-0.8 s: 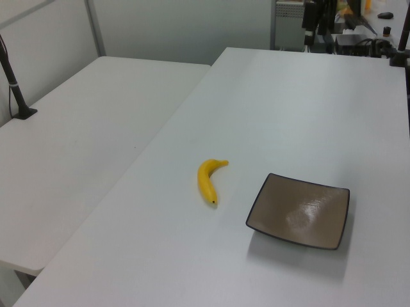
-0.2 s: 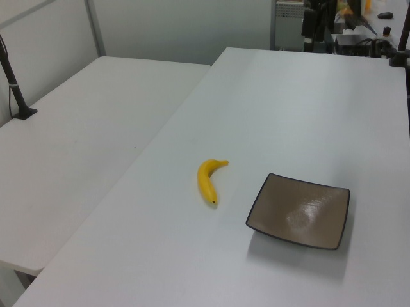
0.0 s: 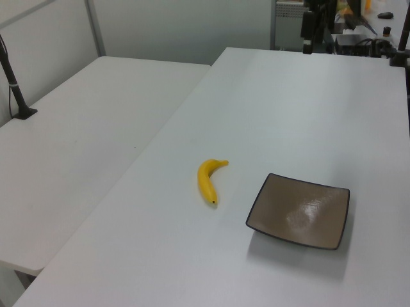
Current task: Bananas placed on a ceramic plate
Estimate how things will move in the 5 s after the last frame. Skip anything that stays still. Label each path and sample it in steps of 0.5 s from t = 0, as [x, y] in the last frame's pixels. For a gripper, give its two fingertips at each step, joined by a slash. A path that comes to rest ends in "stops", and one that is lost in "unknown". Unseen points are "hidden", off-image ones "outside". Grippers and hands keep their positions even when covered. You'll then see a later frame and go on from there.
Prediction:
yellow banana: [206, 178] [206, 178] [206, 178] [206, 178] [206, 178] [206, 178] [207, 178] [206, 175] [207, 164] [234, 126] [281, 126]
gripper: [318, 44]/[307, 54] [293, 65]/[271, 73] [268, 98]/[236, 100] [241, 133]/[209, 132] [223, 163]/[193, 161] [218, 175]/[189, 173] [214, 177]/[192, 176] [207, 178]/[197, 177] [202, 164]/[192, 164] [228, 121]/[217, 122] [276, 121]/[267, 126]

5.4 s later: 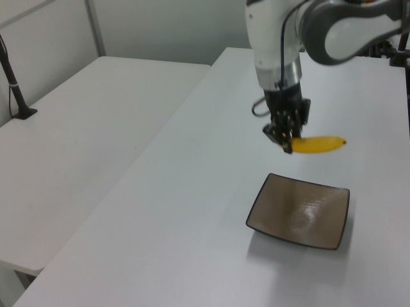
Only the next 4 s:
yellow banana: [309, 144] [324, 183] [315, 203] [310, 213] [306, 217] [305, 215] stops
gripper: [297, 145]/[289, 152] [314, 183]/[306, 192] [305, 202]/[298, 210] [303, 207]/[294, 216] [307, 194]/[284, 217] [306, 142]/[280, 161] [325, 67]/[299, 80] [326, 40]/[308, 49] [309, 38]/[302, 46]

